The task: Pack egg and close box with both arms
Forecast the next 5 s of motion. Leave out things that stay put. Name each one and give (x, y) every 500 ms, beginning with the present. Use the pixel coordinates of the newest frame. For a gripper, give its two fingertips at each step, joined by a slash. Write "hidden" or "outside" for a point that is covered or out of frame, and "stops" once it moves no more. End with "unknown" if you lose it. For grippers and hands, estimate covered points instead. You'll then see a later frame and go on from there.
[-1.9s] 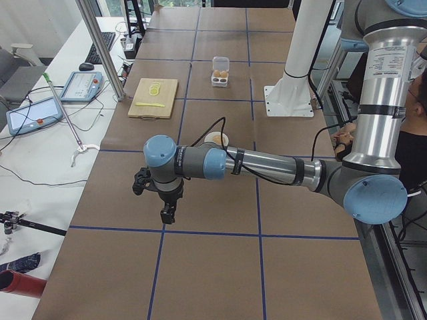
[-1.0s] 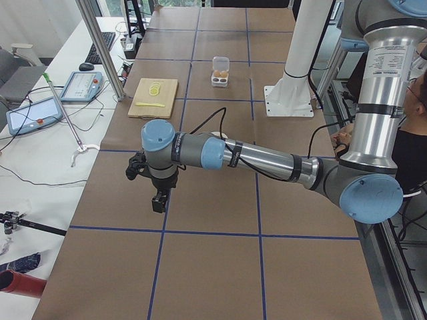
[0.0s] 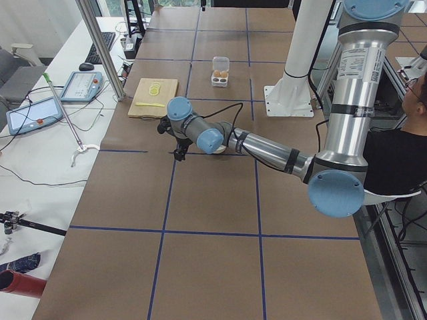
robot's left gripper: (182, 161)/(193, 145) (205, 142)/(214, 130) (212, 142)/(218, 131) (213, 144)/(219, 134) (216, 144)/(222, 136) (216, 145)/(221, 137) (216, 146)/(220, 138) (214, 144)/(218, 137) (200, 138)/(204, 131) (206, 109)/(209, 102) (216, 86)/(219, 79)

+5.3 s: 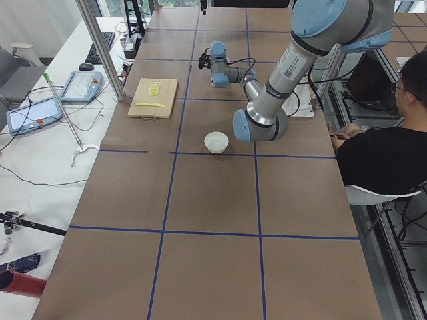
robot's left gripper: (215, 80)/(217, 73) (218, 79)/(220, 73) (219, 81)/(222, 70) (212, 84)/(216, 71) (197, 93)/(202, 79) (184, 95)/(190, 81) (177, 97)/(183, 83) (170, 114)/(178, 100) (152, 156)/(165, 144) (144, 196)/(160, 180) (170, 219)/(180, 197)
robot's right gripper: (205, 17)/(204, 14) (205, 18)/(204, 14) (205, 18)/(204, 15) (204, 28)/(204, 25) (208, 52)/(211, 49) (220, 74)/(222, 71) (216, 73)/(220, 70) (204, 55)/(208, 52) (197, 27)/(199, 23) (196, 12)/(196, 8) (194, 8)/(195, 3)

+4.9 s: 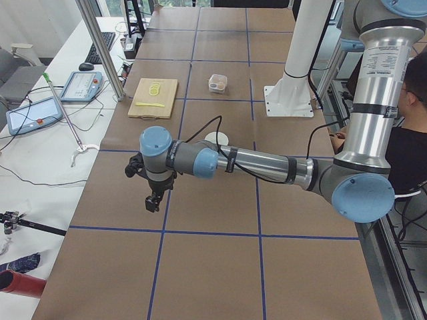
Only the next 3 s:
robot's left gripper: (167, 217)/(177, 196) (174, 220)/(182, 198) (176, 223)/(185, 201) (166, 228)/(175, 207) (169, 230)/(178, 208) (171, 228)/(179, 205) (175, 224)/(183, 202)

